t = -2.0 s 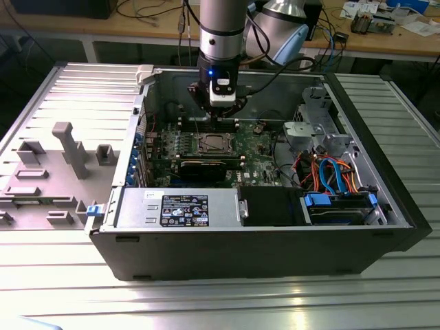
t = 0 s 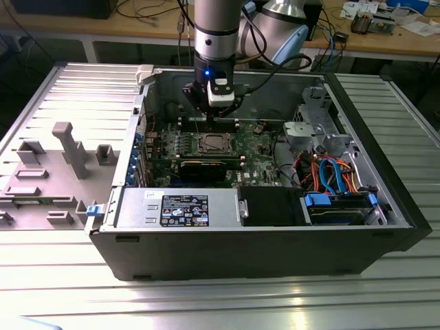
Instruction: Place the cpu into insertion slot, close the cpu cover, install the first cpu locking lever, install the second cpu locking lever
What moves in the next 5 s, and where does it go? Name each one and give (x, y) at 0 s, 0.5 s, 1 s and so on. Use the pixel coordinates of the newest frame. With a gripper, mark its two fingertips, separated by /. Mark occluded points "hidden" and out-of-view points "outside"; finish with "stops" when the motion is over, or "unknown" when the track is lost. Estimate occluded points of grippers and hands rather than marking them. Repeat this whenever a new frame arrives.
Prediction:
gripper: (211, 127)/(210, 127) (210, 127)/(210, 127) (210, 127)/(209, 127) (206, 127)/(206, 127) (203, 127)/(203, 127) (203, 127)/(203, 127) (202, 127)/(202, 127) (202, 127)/(202, 127) (201, 127)/(201, 127) (196, 126)/(195, 126) (195, 127)/(195, 127)

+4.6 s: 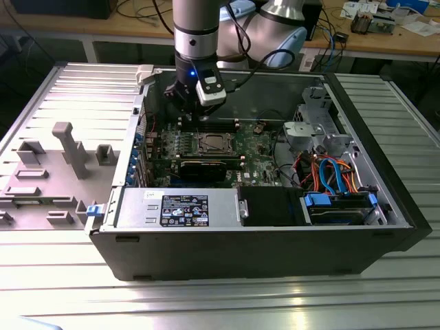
gripper: (196, 127)/(195, 126) (194, 127)/(194, 127) (190, 126)/(190, 126) (188, 125)/(188, 125) (188, 121)/(188, 121) (188, 120)/(188, 120) (188, 120)/(188, 120) stops

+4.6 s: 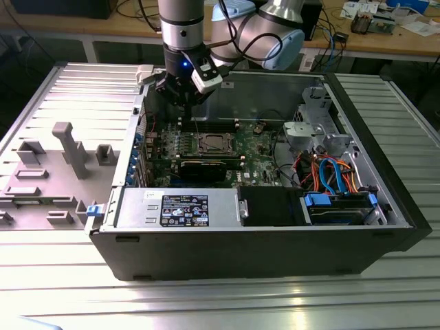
metal cpu locking lever: (196, 122) (199, 123) (203, 124) (206, 125) (210, 126) stops
gripper: (188, 118)/(188, 118) (192, 117)/(192, 117) (197, 117)/(196, 117) (197, 117)/(196, 117) (197, 117)/(196, 117) (198, 117)/(198, 117) (198, 117)/(198, 117) (199, 117)/(198, 117) (202, 118)/(202, 118) (207, 118)/(207, 118) (208, 120)/(208, 120)

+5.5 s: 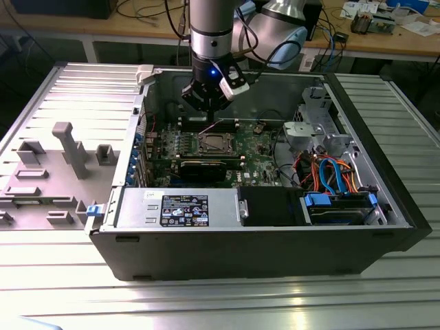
gripper: (210, 122)/(210, 122) (210, 122)/(210, 122) (210, 122)/(210, 122) (210, 122)/(210, 122) (211, 123)/(211, 123) (212, 123)/(212, 123) (213, 123)/(213, 123) (216, 123)/(216, 123) (217, 124)/(217, 124) stops

